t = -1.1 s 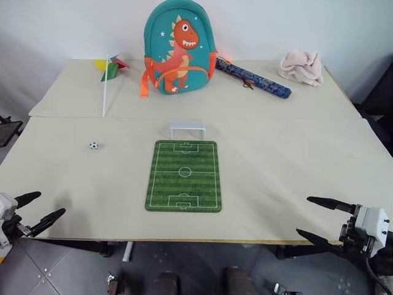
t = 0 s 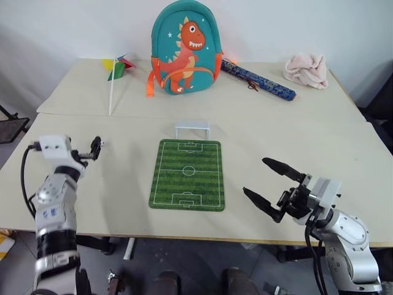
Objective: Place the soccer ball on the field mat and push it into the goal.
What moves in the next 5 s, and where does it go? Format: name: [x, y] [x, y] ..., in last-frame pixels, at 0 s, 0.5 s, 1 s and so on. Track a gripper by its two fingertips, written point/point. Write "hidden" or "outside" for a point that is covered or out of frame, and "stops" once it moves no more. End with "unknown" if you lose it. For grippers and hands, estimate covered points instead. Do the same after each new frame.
small soccer ball: [100, 143] [95, 145] [94, 146] [138, 149] [180, 194] [186, 197] [185, 197] [185, 197] [187, 197] [186, 197] [186, 187]
left gripper: [69, 140]/[98, 137] [82, 144]/[111, 142] [91, 143]/[102, 143] [146, 143]/[150, 152] [189, 190]/[189, 201] [195, 190]/[194, 207] [187, 180]/[187, 203] [166, 185]/[167, 205] [154, 221]/[154, 228] [179, 219]/[179, 224] [194, 198]/[194, 202]
right gripper: [262, 159]/[243, 187] [262, 161]/[242, 188] [263, 163]/[243, 191] [287, 171]/[266, 196] [290, 189]/[272, 217] [287, 193]/[269, 221] [283, 192]/[266, 220] [278, 190]/[263, 220] [267, 196]/[261, 237] [269, 207]/[265, 251] [274, 205]/[266, 244]

